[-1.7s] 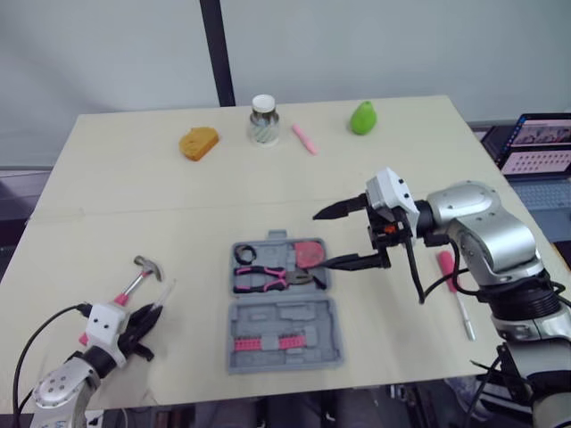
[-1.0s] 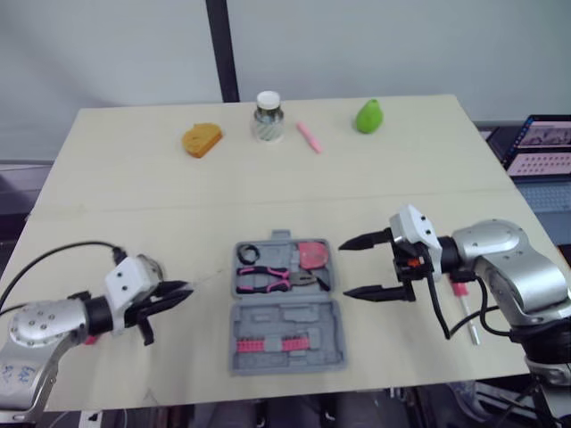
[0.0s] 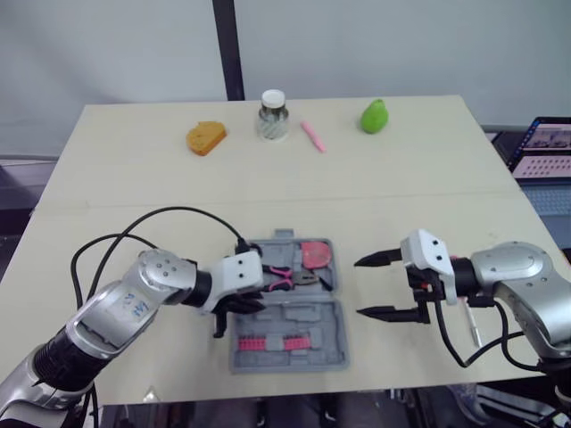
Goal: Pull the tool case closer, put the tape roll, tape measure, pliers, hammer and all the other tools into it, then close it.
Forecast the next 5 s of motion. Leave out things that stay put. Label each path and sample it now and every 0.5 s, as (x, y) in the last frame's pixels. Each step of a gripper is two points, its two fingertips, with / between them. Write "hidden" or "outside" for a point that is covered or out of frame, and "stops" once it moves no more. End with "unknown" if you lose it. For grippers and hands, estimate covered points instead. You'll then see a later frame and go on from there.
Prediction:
clear tester screwdriver: (265, 305) (276, 305) (281, 305) (283, 306) (285, 306) (285, 305) (285, 302) (284, 298) stops
left gripper: (263, 300)/(266, 308) (274, 300)/(276, 308) (279, 301)/(281, 308) (282, 301)/(285, 309) (284, 301)/(287, 309) (285, 301)/(288, 309) (287, 296)/(291, 315) (287, 285)/(292, 319) (281, 272)/(286, 302) (274, 259)/(280, 284) (276, 296)/(277, 300)
right gripper: (353, 265)/(356, 311) (357, 263)/(358, 309) (360, 261)/(360, 307) (362, 259)/(362, 305) (363, 260)/(363, 306) (364, 263)/(364, 308) (364, 263)/(364, 309) (363, 259)/(363, 304) (364, 247)/(362, 291) (364, 236)/(360, 279) (360, 247)/(358, 290)

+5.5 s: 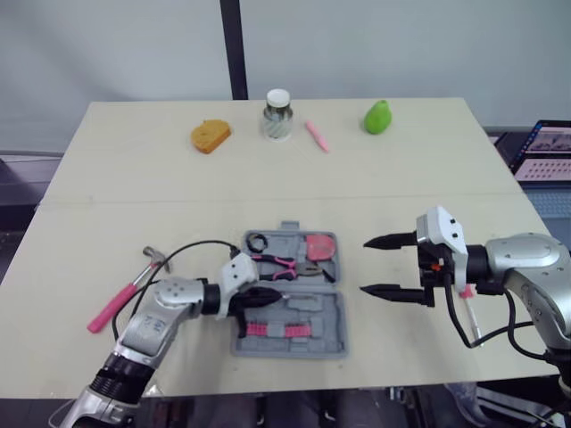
clear tester screwdriver: (284, 297) (284, 297) (284, 297) (284, 297) (283, 297) (281, 298) (279, 299) (275, 299) stops
pink-handled hammer: (129, 290) (129, 290) (129, 290) (129, 290) (129, 290) (129, 291) (127, 292) (122, 296) (116, 302) (115, 303) (120, 297)
pink-handled screwdriver: (467, 300) (467, 300) (467, 300) (467, 300) (467, 299) (467, 299) (465, 298) (459, 294) (454, 290) (454, 290) (459, 293)
left gripper: (281, 293)/(283, 297) (281, 292)/(283, 294) (285, 294)/(286, 297) (285, 295)/(287, 298) (285, 296)/(287, 299) (285, 298)/(287, 303) (177, 276)/(196, 291) (62, 290)/(97, 303) (23, 303)/(63, 313) (75, 285)/(109, 301) (137, 268)/(164, 286)
right gripper: (362, 245)/(360, 288) (363, 243)/(359, 286) (365, 244)/(360, 287) (365, 243)/(360, 286) (365, 242)/(361, 285) (366, 241)/(361, 284) (436, 247)/(419, 274) (499, 263)/(474, 277) (496, 259)/(471, 274) (411, 223)/(399, 254) (322, 222)/(325, 266)

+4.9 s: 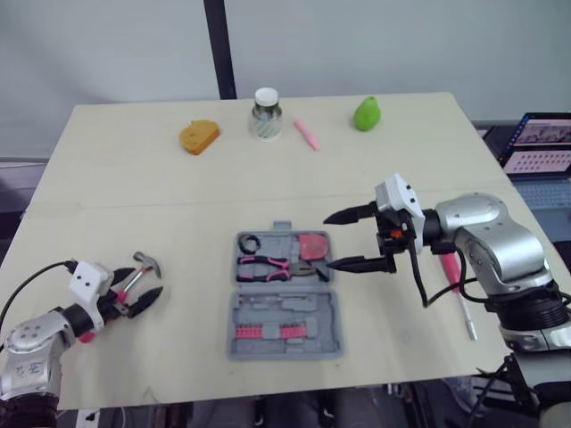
pink-handled hammer: (120, 297) (118, 299) (118, 299) (120, 296) (121, 294) (127, 292) (157, 294) (209, 296) (248, 299) (264, 303) (279, 307)
left gripper: (137, 268)/(163, 287) (138, 264)/(165, 283) (126, 263)/(153, 281) (135, 262)/(154, 275) (143, 263)/(153, 270) (155, 266)/(160, 270) (190, 274)/(193, 279) (246, 286)/(249, 291) (287, 295)/(288, 300) (303, 300)/(304, 305) (317, 304)/(319, 310)
right gripper: (323, 222)/(327, 266) (316, 219)/(319, 265) (312, 224)/(315, 272) (313, 225)/(315, 272) (313, 223)/(315, 271) (324, 225)/(324, 272) (344, 239)/(344, 284) (357, 262)/(361, 309) (366, 276)/(372, 324) (370, 275)/(374, 321) (371, 274)/(374, 320)

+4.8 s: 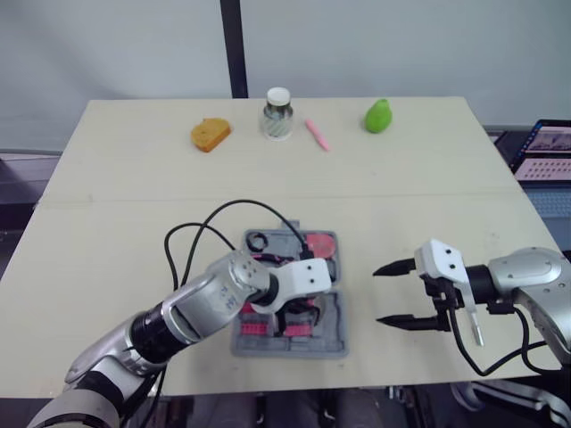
pink-handled hammer: (274, 306) (285, 310) (291, 317) stops
left gripper: (312, 303)/(314, 309) (321, 307)/(323, 313) (325, 314)/(327, 319) (323, 313)/(325, 319) (325, 311)/(326, 317) (330, 303)/(331, 322) (335, 285)/(339, 316) (327, 268)/(334, 302) (277, 276)/(285, 301) (281, 306)/(283, 310) (289, 312)/(290, 315)
right gripper: (372, 275)/(376, 320) (370, 274)/(373, 320) (370, 275)/(372, 320) (370, 274)/(371, 319) (370, 275)/(371, 320) (370, 276)/(372, 322) (369, 272)/(371, 318) (370, 263)/(369, 308) (376, 247)/(374, 290) (379, 245)/(378, 287) (379, 245)/(378, 288)

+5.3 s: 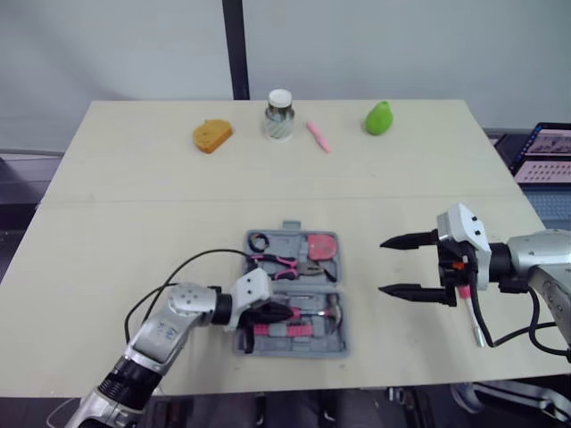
left gripper: (292, 311)/(294, 315) (293, 309)/(295, 312) (294, 311)/(296, 314) (295, 316)/(297, 320) (288, 304)/(290, 308) (192, 269)/(209, 287) (67, 292)/(103, 307) (97, 290)/(129, 310) (227, 259)/(243, 300) (322, 268)/(329, 323) (330, 270)/(338, 325)
right gripper: (379, 245)/(378, 288) (379, 246)/(378, 288) (380, 247)/(378, 289) (381, 246)/(379, 289) (383, 247)/(380, 288) (439, 249)/(424, 278) (513, 267)/(485, 282) (522, 272)/(491, 285) (501, 276)/(467, 287) (480, 281)/(446, 290) (469, 286)/(445, 291)

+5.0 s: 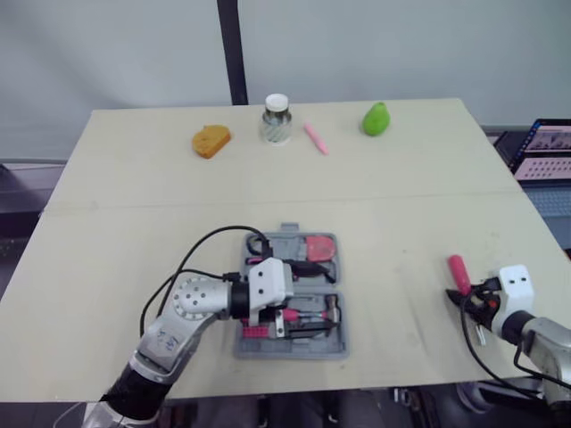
pink-handled hammer: (291, 315) (290, 315) (288, 315) (287, 316) (285, 316) (284, 316) (283, 316) (281, 317) (281, 317) (280, 315) (279, 309)
pink-handled screwdriver: (467, 299) (408, 304) (350, 309) (292, 315) (288, 329) (285, 342) (283, 346) (281, 344) (280, 346) (278, 345) (277, 340)
gray tool case: (291, 294) (290, 294) (288, 294) (287, 294) (285, 294) (284, 294) (283, 294) (281, 294) (281, 294) (280, 293) (280, 288)
left gripper: (330, 270)/(338, 325) (283, 295)/(295, 348) (237, 319)/(252, 372) (190, 343)/(209, 396) (191, 346)/(211, 400) (192, 350)/(213, 404) (194, 350)/(215, 404) (195, 349)/(217, 402) stops
right gripper: (469, 286)/(445, 291) (412, 293)/(396, 300) (356, 300)/(347, 310) (299, 308)/(298, 319) (293, 323)/(293, 333) (287, 339)/(287, 346) (285, 342)/(285, 349) (280, 340)/(280, 347) (278, 342)/(278, 349) (275, 339)/(274, 353) (270, 327)/(268, 366)

